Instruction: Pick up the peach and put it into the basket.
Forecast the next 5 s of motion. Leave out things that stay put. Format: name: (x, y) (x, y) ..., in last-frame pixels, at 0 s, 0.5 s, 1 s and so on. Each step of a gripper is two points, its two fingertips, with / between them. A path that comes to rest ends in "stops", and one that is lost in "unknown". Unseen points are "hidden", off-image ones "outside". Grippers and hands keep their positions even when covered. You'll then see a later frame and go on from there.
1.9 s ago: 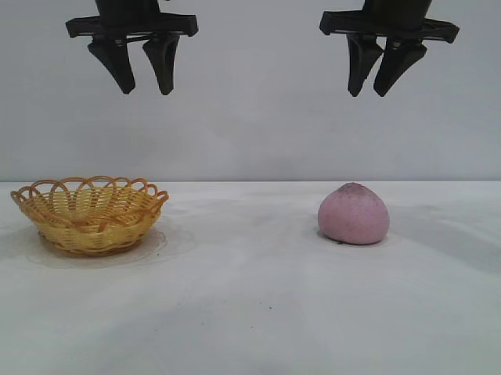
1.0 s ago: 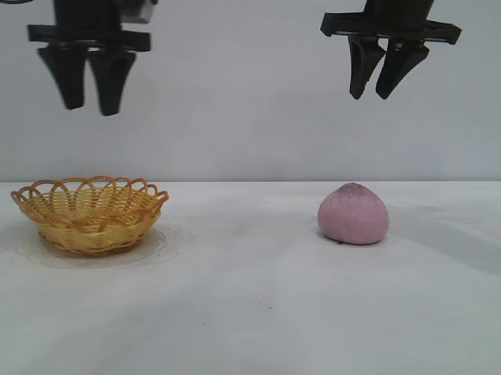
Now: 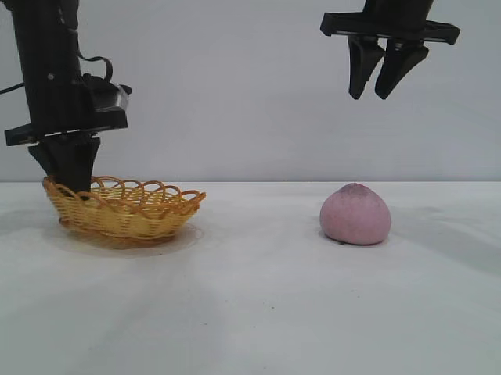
yellow wicker basket: (123, 209) (185, 143) (172, 198) (191, 213) (194, 229) (193, 234) stops
left gripper: (76, 198)/(82, 197) (107, 152)/(119, 139) (82, 216)/(99, 198) (99, 231)/(116, 214) (85, 245)/(129, 213) (53, 220)/(108, 179) outside outside outside outside outside
right gripper: (355, 98)/(383, 98) (355, 100)/(384, 100) (355, 100)/(382, 100) (353, 99)/(381, 99) (352, 98)/(380, 99) (353, 99)/(380, 100) (352, 99)/(380, 100) (348, 100)/(376, 102) (333, 137)/(360, 138) (341, 162)/(368, 164) (343, 170)/(372, 173)

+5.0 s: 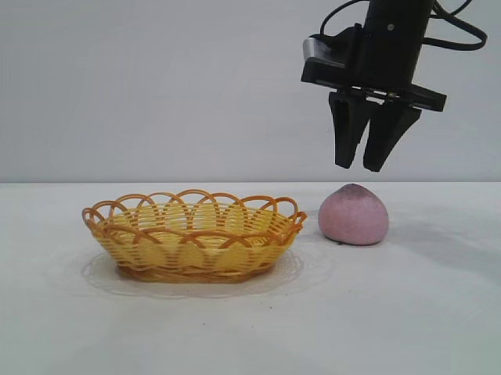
pink peach: (353, 216) (355, 219) (358, 215) (264, 132) (214, 167) (198, 221) (192, 223) stops
right gripper: (344, 167)/(373, 170) (337, 200)/(367, 200) (350, 199)/(363, 197) (264, 111)/(278, 107) (214, 149)/(227, 145) (193, 166)/(227, 167) (245, 118)/(295, 121) (386, 145)/(437, 144) (490, 116)/(499, 114) outside outside

